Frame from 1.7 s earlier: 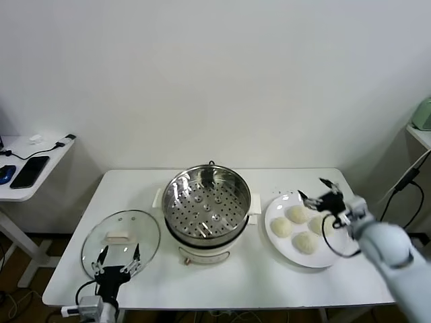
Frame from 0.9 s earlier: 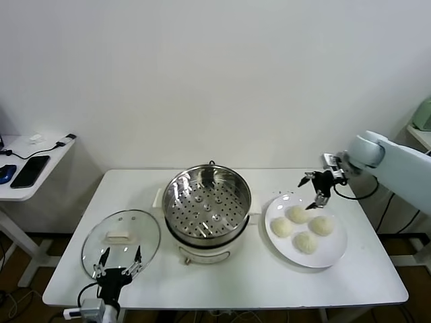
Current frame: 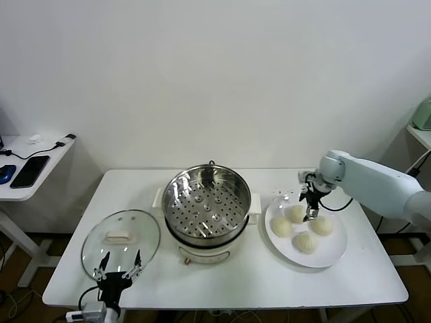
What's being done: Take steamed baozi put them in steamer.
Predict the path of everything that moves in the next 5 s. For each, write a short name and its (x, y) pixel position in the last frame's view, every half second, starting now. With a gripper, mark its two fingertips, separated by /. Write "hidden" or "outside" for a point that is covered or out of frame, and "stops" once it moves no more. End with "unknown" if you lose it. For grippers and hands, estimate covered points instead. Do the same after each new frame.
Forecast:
white baozi: (298, 214) (298, 213) (294, 190) (247, 173) (224, 179) (212, 189) stops
robot's right gripper: (301, 203)/(304, 223) (301, 206)/(302, 222) (294, 177)/(298, 193) (234, 163)/(248, 177) (211, 178)/(228, 185) (206, 186)/(222, 192) (201, 183)/(224, 192) (243, 154)/(264, 170) (291, 191)/(301, 215) (290, 213)/(295, 236) (283, 217)/(286, 237)

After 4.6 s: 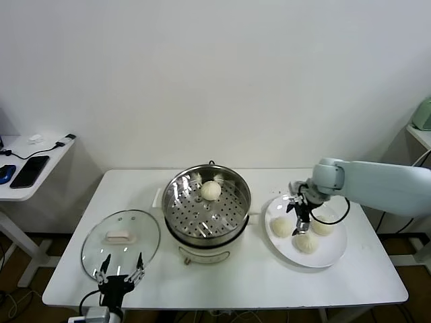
white baozi: (281, 227) (281, 227) (268, 202) (252, 171) (208, 181) (190, 198) (187, 203) stops
robot's left gripper: (109, 256)/(139, 254) (110, 257)/(140, 255) (111, 257)/(141, 255) (115, 251)/(145, 250) (115, 248)/(146, 247) (116, 248)/(146, 247) (117, 247)/(147, 247) (117, 246)/(148, 245) (116, 246)/(146, 245) (114, 249)/(144, 248) (115, 250)/(145, 249)
robot's right gripper: (288, 214)/(292, 236) (283, 218)/(285, 237) (287, 206)/(290, 223) (255, 160)/(257, 178) (202, 176)/(203, 194) (192, 192)/(193, 210) (187, 193)/(189, 216) (221, 173)/(226, 196) (303, 193)/(310, 218) (311, 223)/(317, 247) (307, 229)/(312, 253)

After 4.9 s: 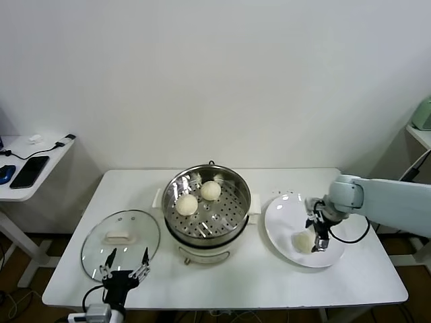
white baozi: (306, 242) (306, 242) (304, 227) (267, 180) (216, 196) (209, 210) (203, 224) stops
robot's right gripper: (309, 229)/(313, 253) (306, 233)/(309, 252) (302, 217)/(307, 233) (254, 165)/(267, 180) (206, 201)/(225, 206) (195, 225)/(215, 227) (193, 224)/(220, 227) (252, 170)/(275, 187) (321, 190)/(332, 213) (327, 209)/(333, 231) (321, 216)/(326, 236)

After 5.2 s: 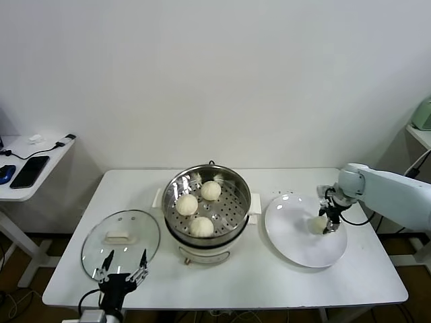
white baozi: (321, 225) (300, 199) (255, 175) (231, 196) (230, 207) stops
robot's left gripper: (113, 252)/(144, 251) (115, 250)/(146, 249) (117, 245)/(148, 244) (117, 246)/(148, 245) (116, 246)/(147, 246) (115, 245)/(147, 244) (115, 236)/(146, 236) (113, 228)/(143, 229) (105, 227)/(137, 229) (91, 226)/(121, 234) (102, 237)/(116, 249)
robot's right gripper: (322, 218)/(326, 234) (309, 186)/(313, 203) (252, 166)/(256, 184) (233, 191)/(236, 209) (230, 198)/(233, 218) (227, 181)/(228, 205) (252, 122)/(240, 144) (287, 130)/(266, 144) (325, 200)/(301, 202) (333, 235)/(308, 233) (336, 240)/(310, 237)

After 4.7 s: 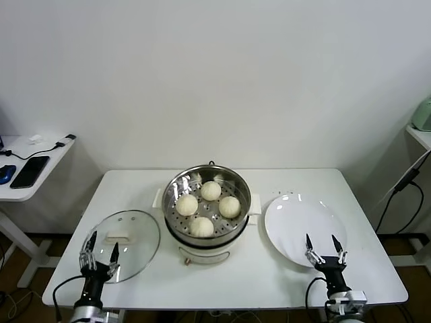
glass lid with white handle: (121, 246) (121, 246) (121, 246) (121, 246) (113, 242) (99, 221) (127, 211) (166, 206) (205, 200) stops
robot's left gripper: (94, 231)/(117, 242) (107, 235)/(117, 247) (109, 225)/(116, 238) (113, 227)/(117, 234) (112, 228)/(113, 230) (87, 207)/(88, 208) (107, 181)/(108, 182) (175, 174)/(176, 176) (208, 176)/(208, 178) (203, 179)/(204, 180) (202, 181)/(202, 182)
robot's right gripper: (334, 238)/(309, 236) (337, 242)/(311, 239) (341, 244)/(314, 241) (338, 244)/(312, 242) (338, 244)/(311, 242) (336, 245)/(309, 244) (337, 246)/(310, 246) (335, 244)/(307, 244) (338, 244)/(310, 243) (341, 242)/(313, 241) (341, 240)/(313, 240)

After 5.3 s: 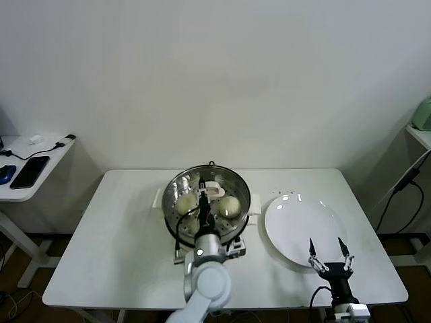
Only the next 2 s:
robot's left gripper: (201, 180)/(202, 187) (195, 174)/(205, 192) (153, 182)/(181, 195) (107, 209)/(136, 210) (100, 225)/(128, 224)
robot's right gripper: (341, 240)/(313, 240) (339, 240)/(311, 240) (338, 237)/(309, 236) (335, 241)/(308, 240) (332, 242)/(305, 242)

